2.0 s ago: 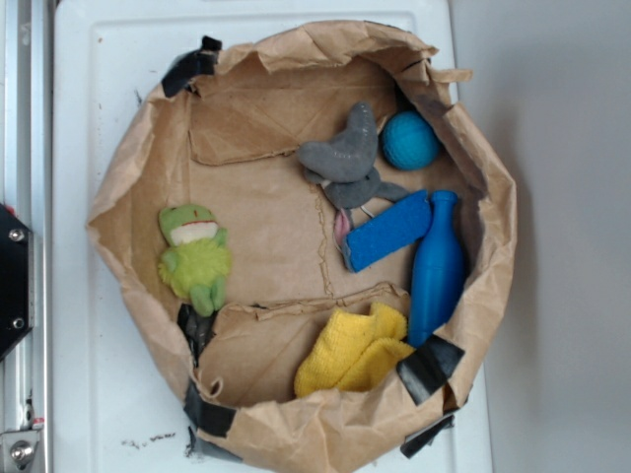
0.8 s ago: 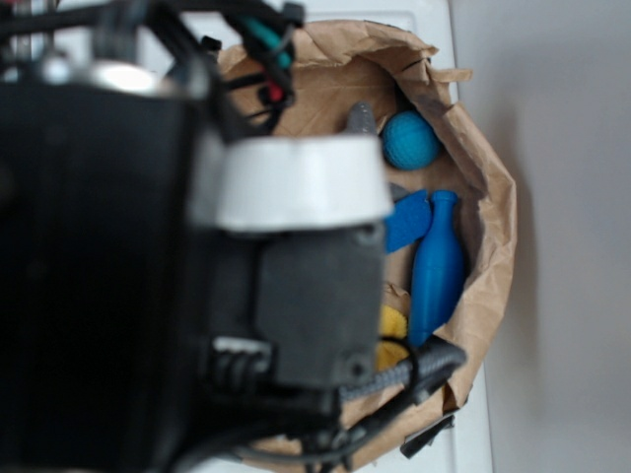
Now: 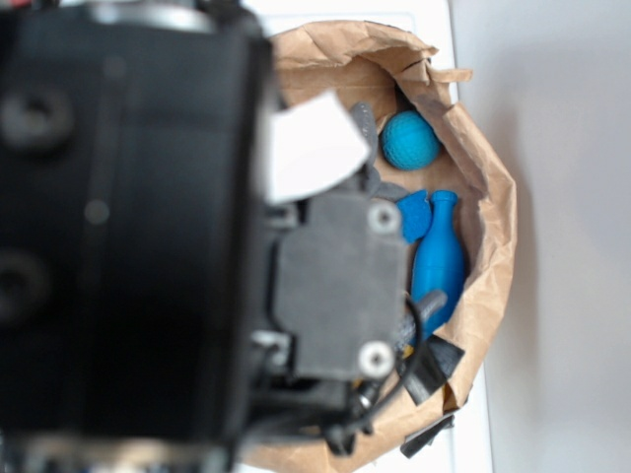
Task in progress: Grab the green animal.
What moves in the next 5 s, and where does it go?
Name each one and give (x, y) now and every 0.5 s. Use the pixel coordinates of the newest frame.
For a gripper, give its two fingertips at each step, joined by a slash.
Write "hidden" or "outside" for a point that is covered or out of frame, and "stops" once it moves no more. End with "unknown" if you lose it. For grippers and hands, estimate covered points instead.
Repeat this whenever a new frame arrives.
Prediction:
robot's right gripper: (118, 277)/(237, 371) (223, 219)/(320, 289) (200, 207)/(291, 267) (193, 220)/(279, 281) (199, 226)/(285, 283) (214, 256)/(303, 307) (192, 228)/(276, 278) (167, 219)/(251, 270) (150, 214)/(230, 272) (133, 228)/(210, 291) (143, 227)/(217, 290)

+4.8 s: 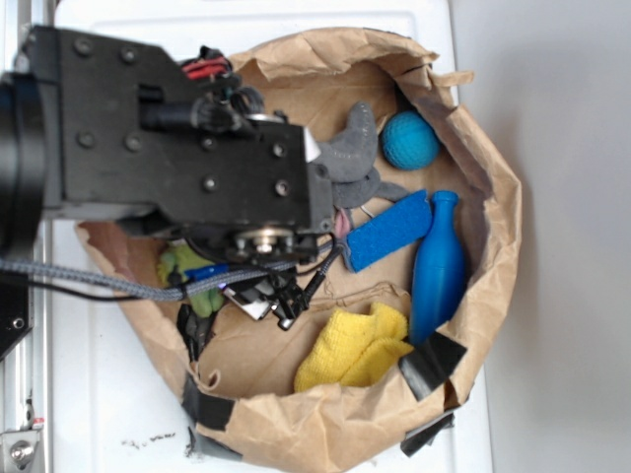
green plush frog: (192, 260) (192, 260) (192, 260) (187, 262) (183, 262) (179, 262) (175, 260) (172, 257) (175, 276) (228, 317) (236, 277)
robot's right gripper: (143, 227)/(217, 290) (143, 227)/(217, 290) (144, 228)/(216, 291) (135, 229)/(198, 294) (131, 225)/(192, 292) (140, 235)/(203, 294) (141, 243)/(202, 291) (142, 244)/(194, 284) (154, 301)/(200, 338) (202, 383)/(242, 421) (228, 322)/(259, 364)

